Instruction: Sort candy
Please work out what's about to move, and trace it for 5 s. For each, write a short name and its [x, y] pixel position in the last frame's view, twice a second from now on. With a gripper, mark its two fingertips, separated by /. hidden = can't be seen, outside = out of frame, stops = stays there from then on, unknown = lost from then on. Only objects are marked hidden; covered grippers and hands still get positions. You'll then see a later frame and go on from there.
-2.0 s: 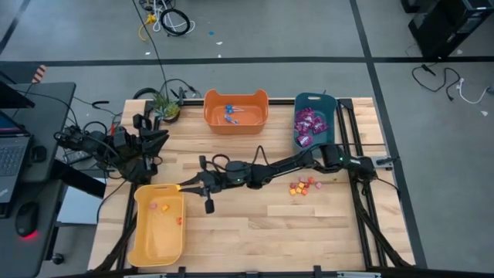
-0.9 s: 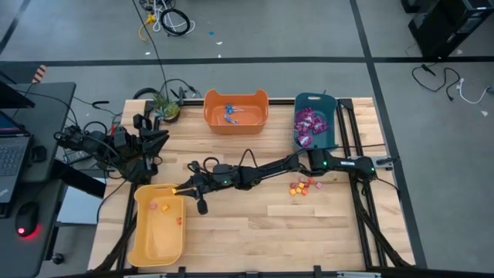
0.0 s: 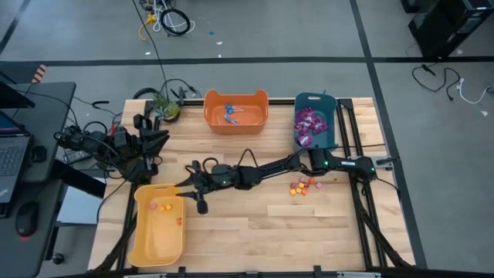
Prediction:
robot's right gripper: [175, 195]/[174, 188] [201, 193]/[200, 186] [246, 191]/[246, 184] [283, 187]/[284, 181] [293, 188]/[294, 183] [292, 189]/[293, 184] [292, 188]/[293, 182] [291, 189]/[293, 182] [291, 190]/[293, 184] [292, 189]/[293, 187] [288, 189]/[288, 187]

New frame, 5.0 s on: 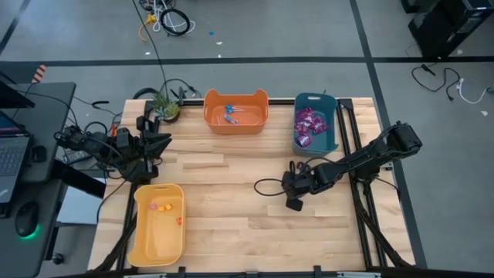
red candy: hidden hidden [245, 176] [231, 179] [210, 182] [192, 188] [180, 190] [175, 193] [175, 193] [176, 194] [177, 201]
robot's right gripper: [288, 189]/[288, 187] [261, 188]/[262, 186] [246, 180]/[246, 177] [237, 180]/[237, 177] [209, 184]/[209, 180] [191, 192]/[191, 189] [178, 193]/[178, 190] [174, 196]/[173, 194] stops

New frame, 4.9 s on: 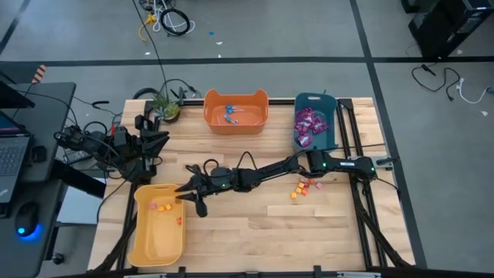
robot's right gripper: [175, 198]/[175, 193] [175, 201]/[175, 195] [200, 207]/[198, 201] [251, 201]/[250, 195] [279, 202]/[278, 196] [295, 199]/[295, 194] [294, 199]/[293, 193] [293, 200]/[293, 193] [293, 200]/[293, 194] [292, 199]/[291, 197] [274, 196]/[274, 194]

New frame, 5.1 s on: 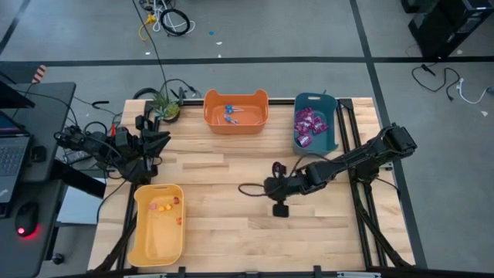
yellow candy: hidden [244, 184] [231, 185] [216, 186] [194, 191] [178, 192] [171, 190] [172, 192] [174, 193] [177, 193] [178, 194]
robot's right gripper: [266, 196]/[266, 194] [243, 187]/[243, 185] [236, 181]/[236, 180] [213, 191]/[213, 189] [191, 195]/[191, 193] [176, 196]/[176, 194] [169, 194]/[169, 192] [170, 196]/[170, 194] [172, 197]/[172, 195] [175, 197]/[175, 195] [177, 197]/[177, 195]

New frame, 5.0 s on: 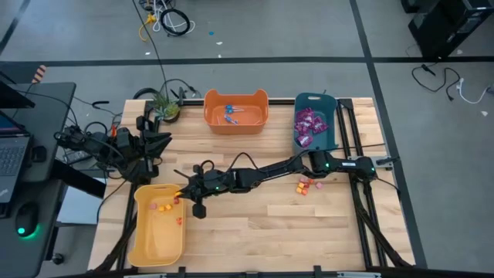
yellow candy: [178, 194] [179, 193] [174, 200] [167, 208] [164, 212] stops
robot's right gripper: [177, 197]/[177, 195] [177, 198]/[177, 194] [177, 199]/[177, 193] [177, 199]/[177, 192] [209, 204]/[207, 198] [245, 202]/[242, 196] [257, 198]/[255, 192] [262, 188]/[261, 182] [280, 184]/[280, 179] [298, 198]/[298, 193] [297, 197]/[298, 190]

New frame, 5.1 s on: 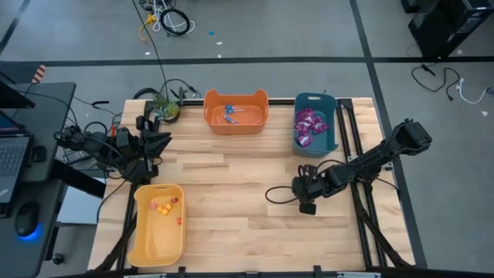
yellow candy: hidden hidden hidden hidden hidden hidden [252, 177] [252, 174] [236, 175] [219, 175] [201, 180]
robot's right gripper: [297, 196]/[298, 189] [297, 193]/[298, 184] [298, 195]/[299, 187] [298, 193]/[299, 191] [295, 193]/[296, 191] [264, 191]/[264, 189] [251, 180]/[251, 177] [250, 176]/[250, 173] [236, 178]/[236, 175] [218, 178]/[218, 175] [201, 182]/[201, 179]

